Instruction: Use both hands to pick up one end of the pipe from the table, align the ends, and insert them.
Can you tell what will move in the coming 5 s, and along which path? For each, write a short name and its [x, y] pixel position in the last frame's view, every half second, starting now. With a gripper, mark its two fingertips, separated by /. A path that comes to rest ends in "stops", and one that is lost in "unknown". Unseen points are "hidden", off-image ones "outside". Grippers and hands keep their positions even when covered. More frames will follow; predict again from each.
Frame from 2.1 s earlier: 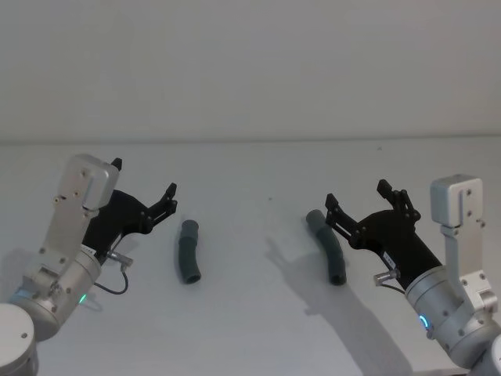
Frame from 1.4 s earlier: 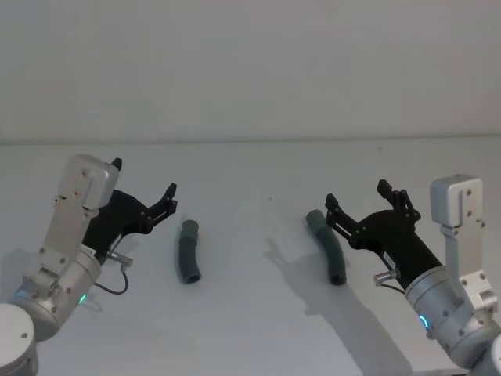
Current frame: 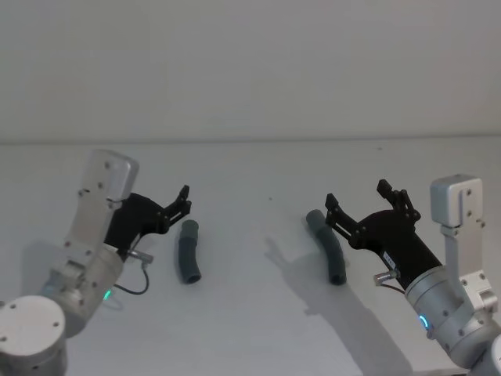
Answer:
robot's left gripper: [135, 167]/[186, 189] [151, 197]/[201, 213] [155, 221]/[206, 234] [160, 221]/[210, 233] [164, 221]/[213, 232] [169, 226]/[218, 238] [170, 230]/[219, 242] [175, 235]/[221, 245] [188, 239]/[216, 245] [190, 242]/[212, 246] [187, 241]/[203, 244]

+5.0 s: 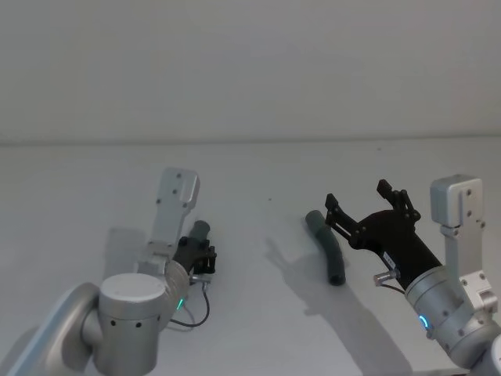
grey corrugated pipe with white connector: [193, 248] [188, 247] [188, 223] [191, 206] [185, 204] [172, 209] [159, 214] [150, 216] [151, 221] [157, 226] [159, 228]
robot's left gripper: [187, 241]/[203, 244] [182, 239]/[198, 242] [185, 214]/[201, 219] [195, 195]/[209, 203] [199, 190]/[211, 201] [194, 194]/[202, 207] [173, 207]/[175, 221] [156, 212]/[157, 226] [162, 216]/[164, 230] [167, 221]/[169, 234] [169, 223]/[171, 236]

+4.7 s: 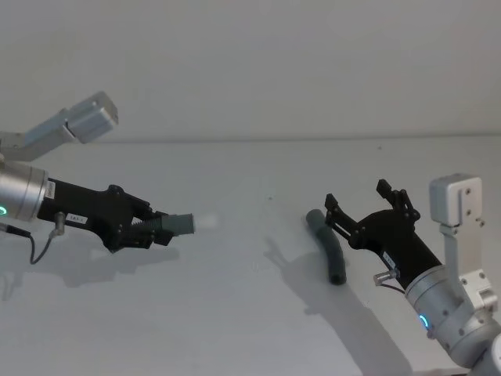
grey corrugated pipe with wide socket: [330, 245] [330, 245] [330, 245] [330, 245] [330, 245] [330, 245] [330, 245] [330, 245] [328, 248] [325, 248] [316, 227]
robot's right gripper: [329, 197]/[379, 181] [320, 213]/[369, 194] [317, 229]/[366, 213] [313, 233]/[360, 220] [313, 235]/[359, 222] [315, 239]/[360, 226] [310, 241]/[354, 230] [317, 238]/[342, 232] [322, 241]/[332, 240] [319, 240]/[329, 238] [314, 214]/[323, 211]

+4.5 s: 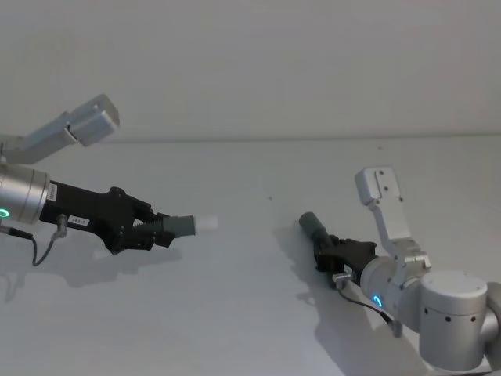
grey corrugated pipe with wide socket: [325, 248] [316, 227] [308, 206] [299, 191] [293, 196] [293, 216] [296, 235] [296, 234] [293, 229] [286, 229] [279, 226]
robot's right gripper: [319, 240]/[329, 238] [314, 214]/[323, 211] [303, 194]/[312, 189] [292, 189]/[300, 180] [286, 196]/[292, 185] [289, 217]/[292, 203] [295, 242]/[294, 228] [295, 238]/[294, 224] [293, 232]/[293, 218] [283, 234]/[283, 221] [277, 229]/[277, 216]

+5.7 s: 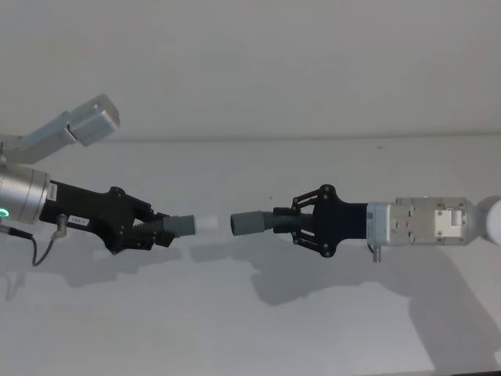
grey corrugated pipe with wide socket: [276, 222] [270, 219] [265, 218] stops
robot's right gripper: [274, 226]/[274, 213] [268, 222]/[268, 210] [263, 222]/[263, 210] [260, 223]/[260, 211] [261, 220]/[261, 207] [262, 221]/[262, 208] [260, 225]/[260, 212] [259, 223]/[259, 210] [261, 218]/[261, 205] [261, 219]/[262, 206] [261, 222]/[261, 210]

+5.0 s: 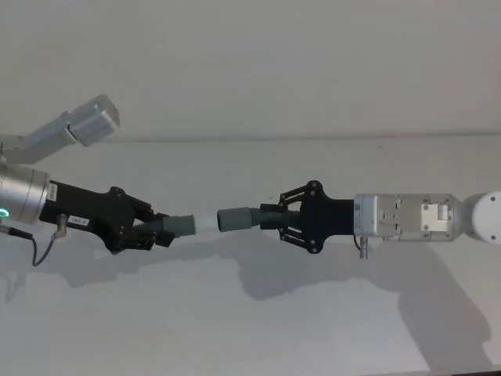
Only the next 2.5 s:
grey corrugated pipe with wide socket: [263, 219] [262, 219] [259, 219] [254, 222] [251, 225] [248, 226]
robot's right gripper: [261, 222]/[261, 210] [259, 222]/[259, 209] [256, 223]/[256, 210] [250, 227]/[250, 214] [246, 230]/[246, 217] [243, 231]/[243, 218]

